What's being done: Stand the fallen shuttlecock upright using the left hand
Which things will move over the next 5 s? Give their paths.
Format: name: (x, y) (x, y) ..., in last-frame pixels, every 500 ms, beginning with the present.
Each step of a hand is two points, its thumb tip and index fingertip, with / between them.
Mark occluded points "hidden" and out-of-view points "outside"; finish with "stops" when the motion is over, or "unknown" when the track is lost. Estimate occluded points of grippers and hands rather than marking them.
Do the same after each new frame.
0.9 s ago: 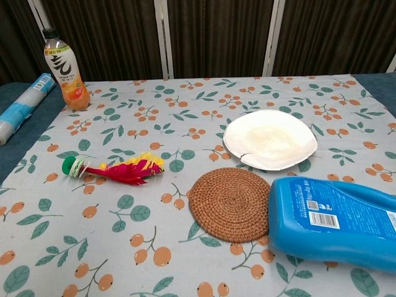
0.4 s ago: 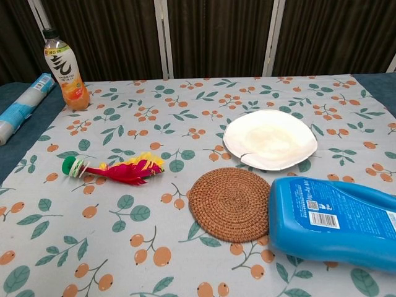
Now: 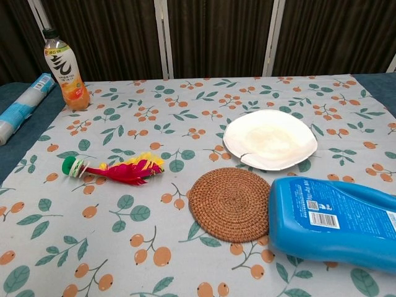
feathered shuttlecock: (118, 169) (118, 169) (118, 169) (118, 169) (118, 169) (118, 169) (118, 169) (120, 164) (127, 134) (117, 113) (119, 116)
left robot hand: outside outside (66, 125)/(72, 117) (116, 145)/(124, 135) (127, 159)/(133, 151) (137, 167)/(143, 159) (141, 165)/(145, 162) (142, 155)/(146, 153) (131, 111)/(136, 105) (104, 82)/(109, 73) (95, 88)/(100, 84)

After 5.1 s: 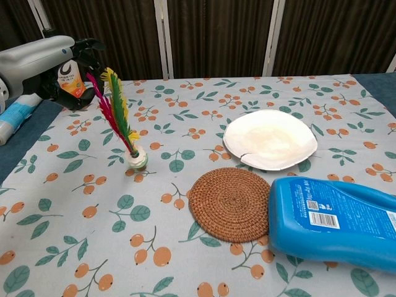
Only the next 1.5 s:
feathered shuttlecock: (120, 118) (101, 131) (97, 128) (89, 131)
left robot hand: (94, 91)/(100, 88) (82, 102)/(89, 100) (74, 94)/(90, 59) (62, 84)/(77, 24)

